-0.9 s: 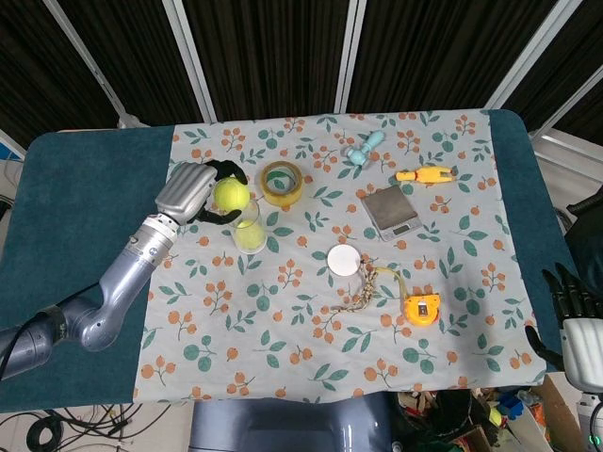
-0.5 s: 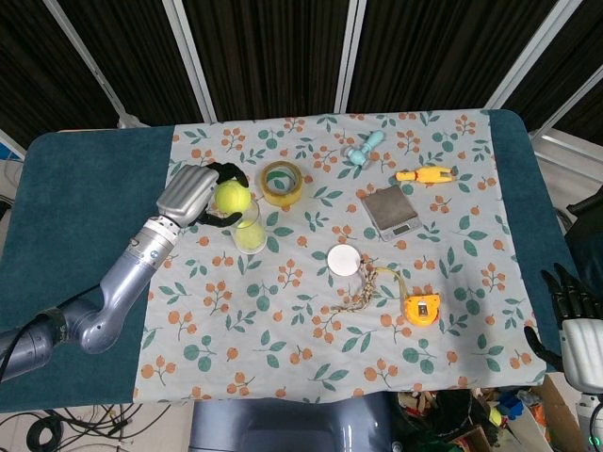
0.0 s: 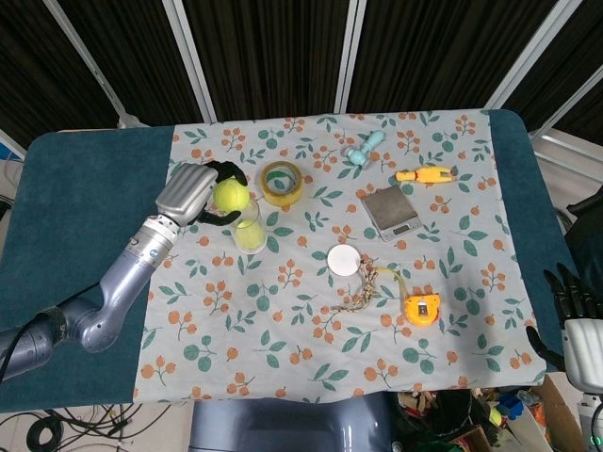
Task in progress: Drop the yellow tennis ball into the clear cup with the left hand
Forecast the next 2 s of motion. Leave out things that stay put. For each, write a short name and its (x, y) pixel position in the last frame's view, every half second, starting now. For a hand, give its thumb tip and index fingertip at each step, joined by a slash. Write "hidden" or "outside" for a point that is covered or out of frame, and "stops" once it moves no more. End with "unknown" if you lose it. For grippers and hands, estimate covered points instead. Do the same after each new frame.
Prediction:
yellow tennis ball: (231, 196) (234, 199) (240, 215) (243, 221) (244, 221)
left hand: (240, 213)/(246, 184) (242, 216)/(249, 186) (240, 225)/(253, 172) (192, 253)/(204, 190) (145, 277)/(154, 214)

